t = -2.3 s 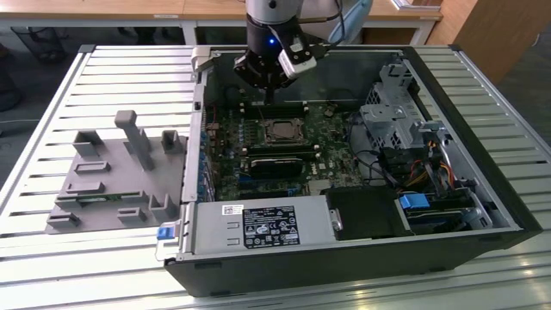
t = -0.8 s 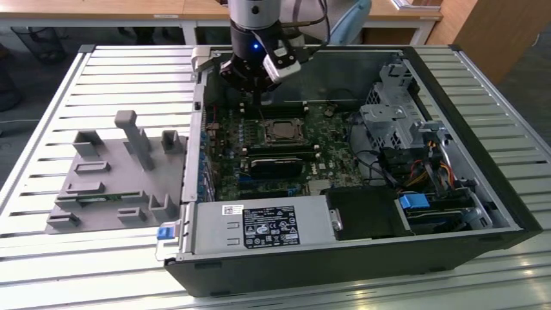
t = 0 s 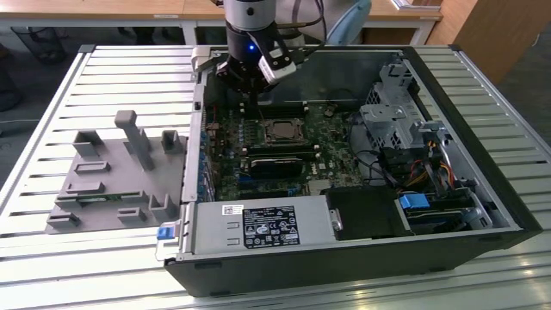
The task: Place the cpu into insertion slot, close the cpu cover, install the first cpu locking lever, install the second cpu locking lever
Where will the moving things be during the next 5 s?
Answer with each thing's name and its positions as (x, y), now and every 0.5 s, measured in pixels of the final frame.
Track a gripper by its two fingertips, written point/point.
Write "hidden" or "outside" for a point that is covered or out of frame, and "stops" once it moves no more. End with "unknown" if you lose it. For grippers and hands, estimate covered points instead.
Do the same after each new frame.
metal cpu locking lever: (261, 113) (261, 113) (261, 113) (261, 113) (261, 112) (262, 112) (265, 112) (272, 113) (278, 114) stops
gripper: (254, 107)/(254, 107) (252, 108)/(252, 108) (252, 107)/(251, 107) (251, 105)/(251, 105) (251, 104)/(251, 104) (253, 103)/(253, 103) (258, 103)/(258, 103) (265, 102)/(264, 102) (271, 102)/(271, 102) stops

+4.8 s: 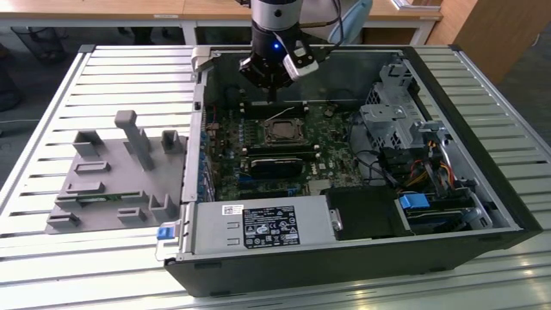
gripper: (273, 101)/(272, 101) (273, 100)/(273, 100) (273, 102)/(273, 102) (274, 103)/(274, 103) (276, 103)/(276, 103) (279, 104)/(279, 104) (281, 105)/(280, 105) (281, 107)/(281, 107) stops

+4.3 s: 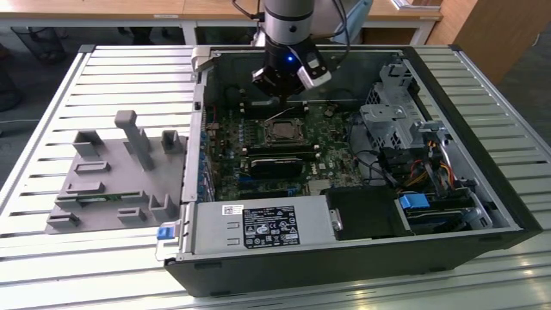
gripper: (283, 108)/(282, 108) (284, 108)/(284, 108) (285, 109)/(285, 109) (287, 110)/(287, 110) (288, 111)/(288, 111) (289, 113)/(288, 113) (289, 114)/(289, 114) stops

